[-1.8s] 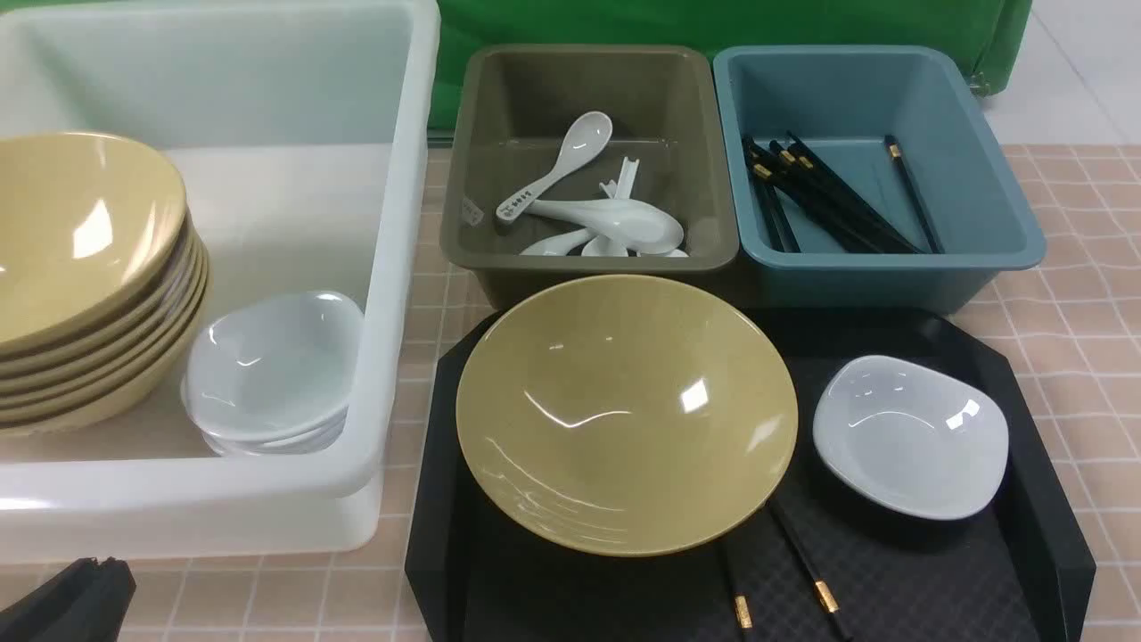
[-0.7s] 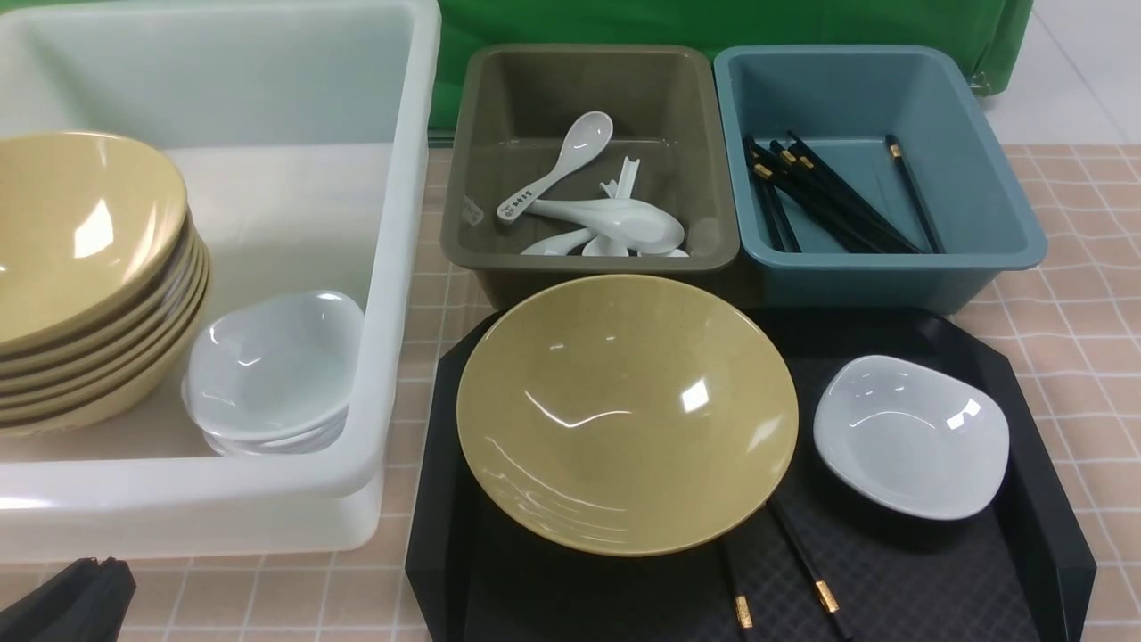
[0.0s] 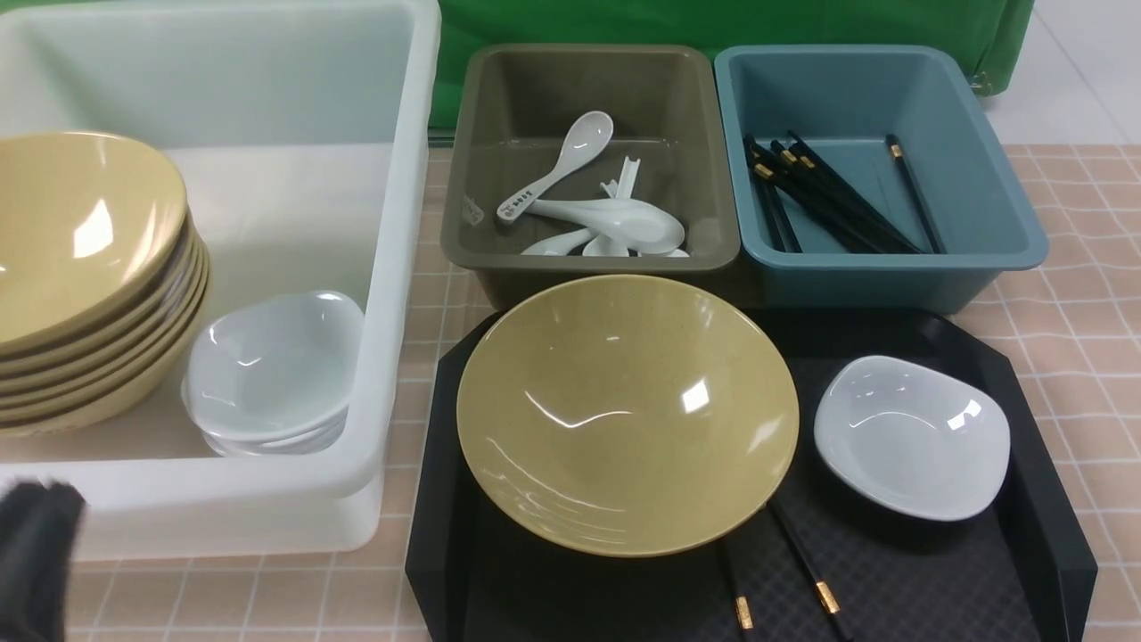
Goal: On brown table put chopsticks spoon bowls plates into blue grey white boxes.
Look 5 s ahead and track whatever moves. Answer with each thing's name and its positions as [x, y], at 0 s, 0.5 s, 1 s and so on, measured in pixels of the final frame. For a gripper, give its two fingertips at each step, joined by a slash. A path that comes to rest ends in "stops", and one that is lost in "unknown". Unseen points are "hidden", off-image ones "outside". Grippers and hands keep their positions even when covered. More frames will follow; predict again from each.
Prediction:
large tan bowl: [628, 416] [628, 416] [628, 416] [628, 416] [628, 416] [602, 368] [538, 248] [474, 128] [21, 185] [24, 218] [25, 225]
robot's left gripper: [49, 496]/[72, 499] outside outside [425, 185]/[425, 185] [510, 264]/[553, 290] [506, 342]/[552, 380] [544, 339]/[547, 341] [308, 64]/[311, 64] outside outside outside
robot's right gripper: outside outside outside [1124, 494]/[1132, 491] [1096, 482]/[1104, 478] [1097, 476]/[1104, 472] [1094, 484]/[1102, 481] [1092, 490]/[1100, 487] [1091, 482]/[1099, 480] [1086, 489]/[1096, 486] [1069, 502]/[1095, 495]

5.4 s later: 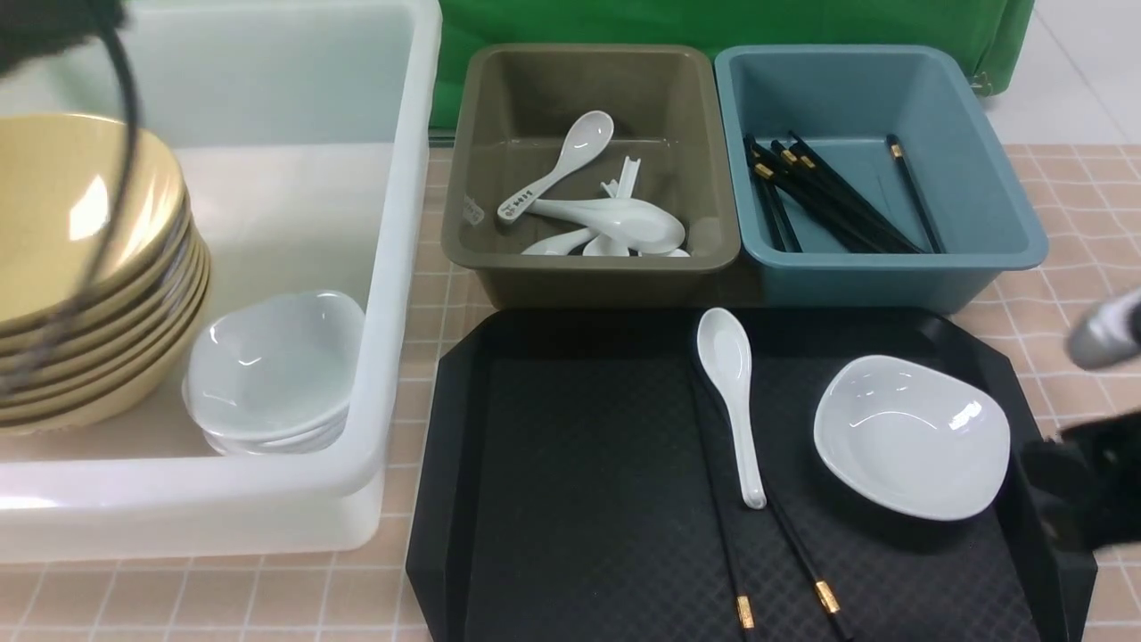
small white dish: [911, 437] [903, 464] [893, 491] [875, 477] [705, 376] [334, 216] [270, 317] [275, 362] stops
white soup spoon: [733, 396] [733, 396] [733, 396] [732, 389] [738, 376] [750, 373] [747, 373] [747, 373] [749, 373] [745, 376] [721, 285]
black chopstick with gold band: [777, 514] [777, 514] [777, 514] [779, 511] [790, 495] [809, 469] [809, 469] [809, 469] [809, 469] [804, 473] [797, 478]
robot's left gripper: [94, 17]/[125, 9] [274, 455]/[274, 455] [200, 491]/[200, 491] [179, 468]/[179, 468] outside outside stops
robot's right gripper: [1034, 472]/[1073, 453] [900, 491]/[905, 489] [816, 429]/[851, 404] [884, 466]/[918, 448] [898, 296]/[907, 292] [416, 184]/[425, 180] [303, 266]/[327, 258] [380, 178]/[431, 152] [744, 366]/[789, 337] [728, 432]/[761, 419] [759, 387]/[770, 382]

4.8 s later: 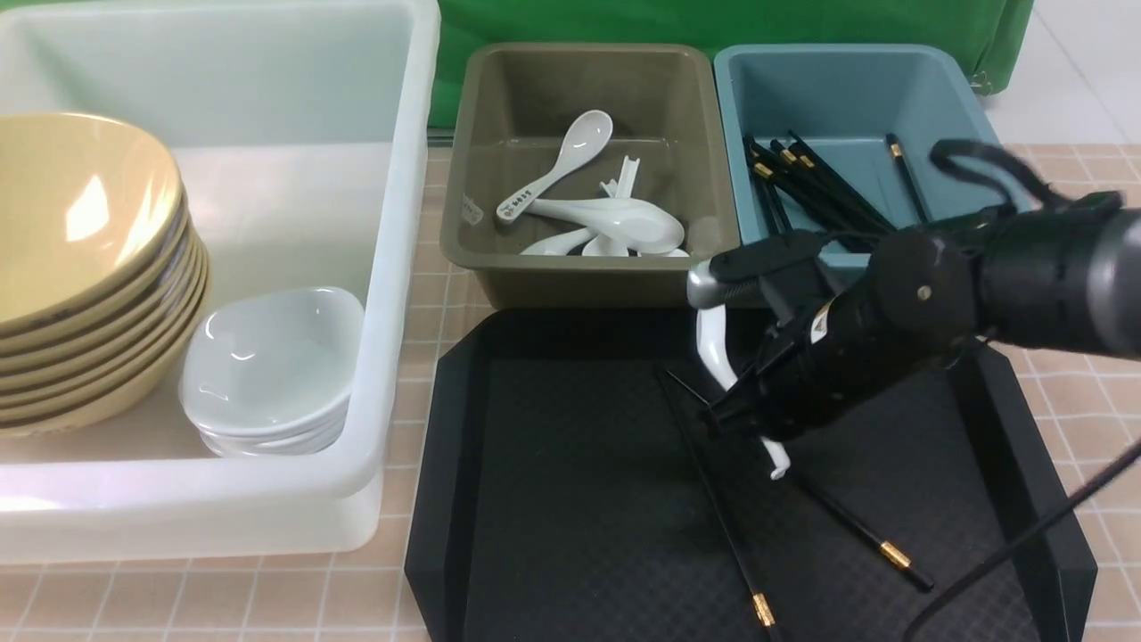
white soup spoon: [733, 380] [702, 143] [629, 98] [575, 148] [551, 168] stops
black chopstick with gold band: [715, 503] [715, 503] [715, 503] [715, 503] [713, 504] [708, 506] [705, 492] [703, 469] [713, 438] [740, 398] [767, 357]
black chopstick with gold band: [797, 478] [797, 478] [797, 478] [797, 478] [779, 487] [736, 511] [718, 504] [717, 475] [727, 442] [754, 401] [781, 360]
robot's right gripper: [746, 424]/[757, 419] [709, 203]/[721, 197] [630, 154]/[648, 146] [728, 278]/[780, 247] [766, 500]/[818, 478] [687, 508]/[728, 490] [720, 546]/[744, 516] [748, 527]/[759, 511] [722, 502]/[734, 486] [732, 502]/[742, 486] [756, 360]/[769, 342]

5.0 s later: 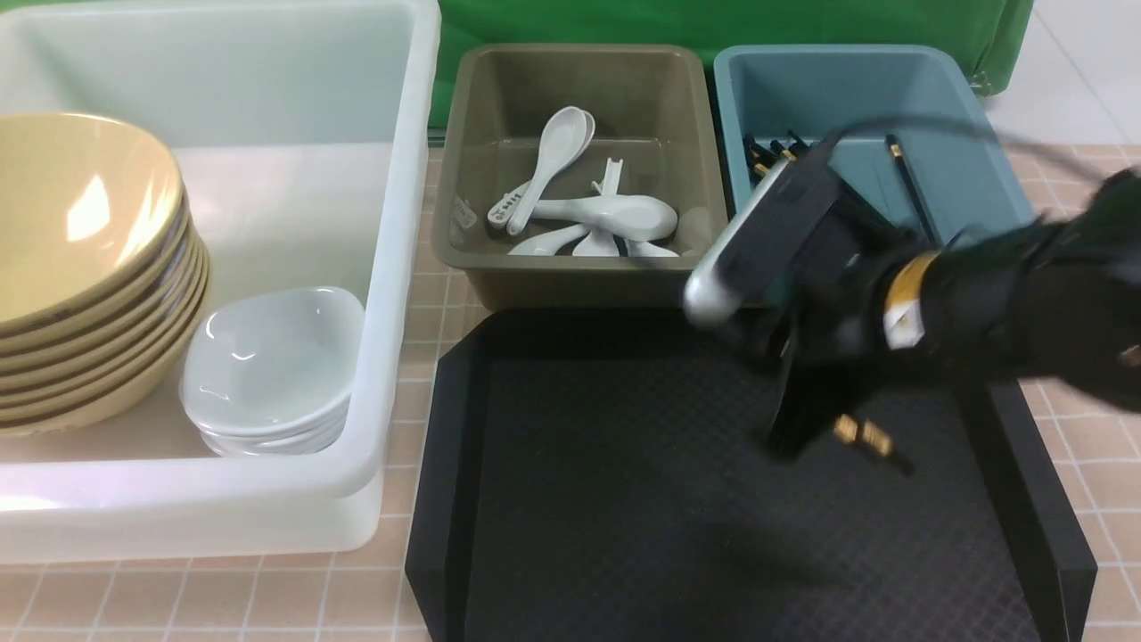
black chopstick with gold band: [767, 357] [795, 275] [811, 234] [824, 202] stops
black chopstick with gold band: [781, 360] [821, 279] [851, 236] [877, 202] [888, 202] stops
robot's left gripper: outside outside outside outside outside outside outside outside outside outside [95, 576]/[95, 576]
robot's right gripper: [756, 360]/[769, 342] [840, 1]/outside outside outside outside outside outside outside stops

